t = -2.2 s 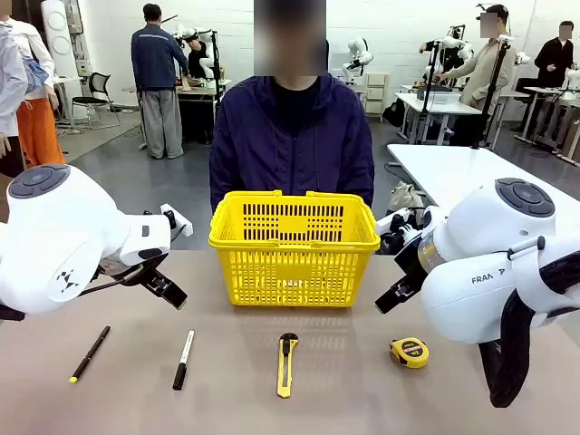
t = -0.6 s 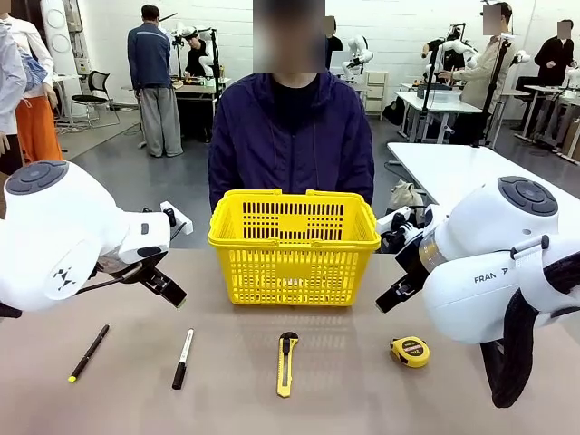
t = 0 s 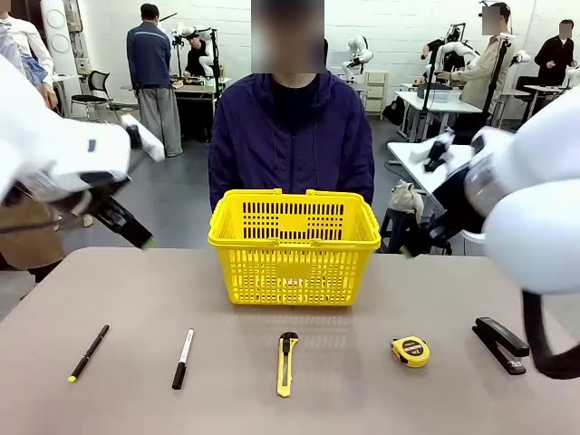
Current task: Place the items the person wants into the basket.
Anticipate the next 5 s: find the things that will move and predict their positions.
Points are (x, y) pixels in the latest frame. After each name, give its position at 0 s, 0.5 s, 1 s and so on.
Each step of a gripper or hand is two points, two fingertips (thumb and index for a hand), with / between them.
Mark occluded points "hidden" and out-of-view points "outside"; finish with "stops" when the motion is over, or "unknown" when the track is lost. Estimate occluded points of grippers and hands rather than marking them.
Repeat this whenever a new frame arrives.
hand on the right: outside outside outside outside outside outside outside outside outside (404, 184)/(406, 198) (400, 269)/(411, 297)
robot's left gripper: (145, 242)/(112, 213) (112, 200)/(72, 168) (113, 200)/(72, 168) (102, 215)/(75, 188) outside outside outside stops
robot's right gripper: (442, 230)/(407, 250) (500, 171)/(458, 198) (505, 169)/(462, 198) (501, 176)/(473, 201) (577, 203)/(572, 210) outside outside stops

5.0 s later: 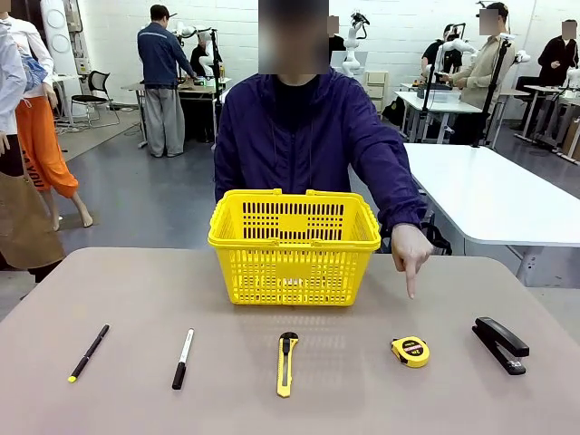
hand on the right: (400, 269)/(411, 297) (398, 266)/(411, 293) (397, 262)/(411, 290) (396, 260)/(411, 287) (395, 261)/(408, 287) (394, 263)/(406, 289) (395, 264)/(407, 291) (394, 264)/(404, 291) (392, 259)/(405, 284) outside outside
robot's right gripper: outside outside (500, 259)/(468, 266) (461, 291)/(423, 306) (458, 290)/(421, 304) (456, 295)/(419, 311) (446, 319)/(410, 338) (437, 339)/(403, 358) (429, 344)/(397, 362) (431, 337)/(399, 353) (428, 340)/(396, 357)

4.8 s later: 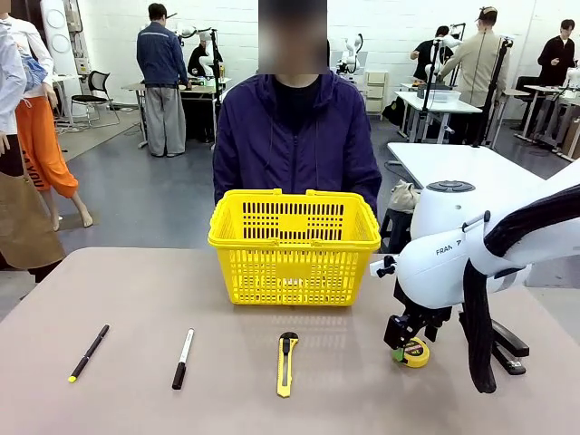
yellow tape measure: (411, 352) (411, 352) (413, 350) (423, 307) (433, 264) (439, 229) (427, 224) (349, 197) (320, 202) (318, 214) (318, 217)
robot's right gripper: (429, 339)/(397, 356) (422, 346)/(401, 359) (423, 346)/(401, 359) (446, 310)/(420, 326) (460, 232)/(427, 247) (457, 226)/(423, 242) (454, 225)/(421, 240) (354, 193)/(326, 203) (328, 199)/(306, 209) (328, 214)/(307, 224) (328, 213)/(307, 223)

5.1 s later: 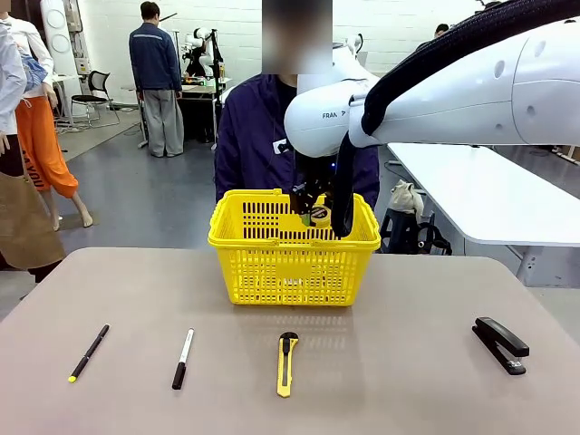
yellow tape measure: (318, 217) (324, 230) (318, 248) (314, 265) (315, 275) stops
robot's right gripper: (328, 212)/(307, 223) (333, 230)/(314, 240) (329, 252)/(310, 261) (331, 245)/(307, 257) (332, 243)/(306, 255) (359, 198)/(327, 210) (432, 212)/(393, 221) (437, 241)/(400, 249) stops

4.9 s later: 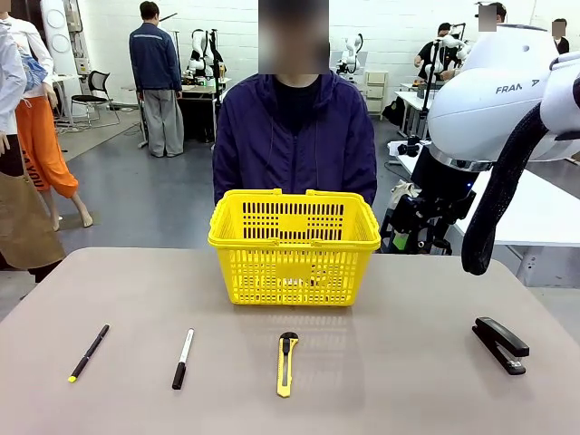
hand on the left: outside outside outside outside outside outside (139, 218)/(123, 223) (135, 243)/(116, 257) (130, 268)/(109, 290) (129, 278)/(106, 302) (134, 274)/(111, 298)
robot's left gripper: outside outside outside outside outside outside outside outside outside outside (48, 273)/(16, 249)
robot's right gripper: (436, 238)/(399, 246) (437, 237)/(400, 245) (508, 201)/(489, 205) outside outside outside stops

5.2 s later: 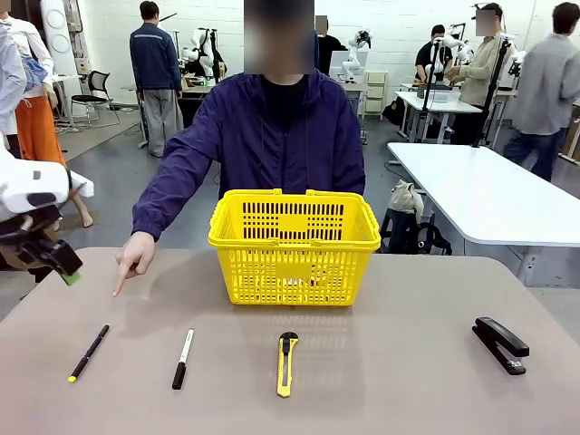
black pen with yellow tip: (90, 353) (90, 353) (90, 353) (90, 353) (90, 353) (90, 353) (90, 353) (88, 353) (85, 353) (66, 307) (48, 261)
hand on the left: (138, 272)/(114, 295) (144, 268)/(120, 291) (148, 266)/(123, 288) (150, 266)/(125, 287) (153, 264)/(128, 285) (154, 264)/(129, 284) (155, 264)/(129, 284) (154, 265)/(129, 284) (163, 258)/(148, 268) outside outside
robot's left gripper: (71, 280)/(35, 261) (85, 297)/(49, 282) (86, 296)/(49, 281) (95, 319)/(58, 306) (106, 337)/(69, 327) (112, 339)/(74, 330) (102, 341)/(87, 337) (99, 343)/(93, 342) (99, 343)/(94, 342) (85, 306)/(80, 305) (62, 239)/(57, 238)

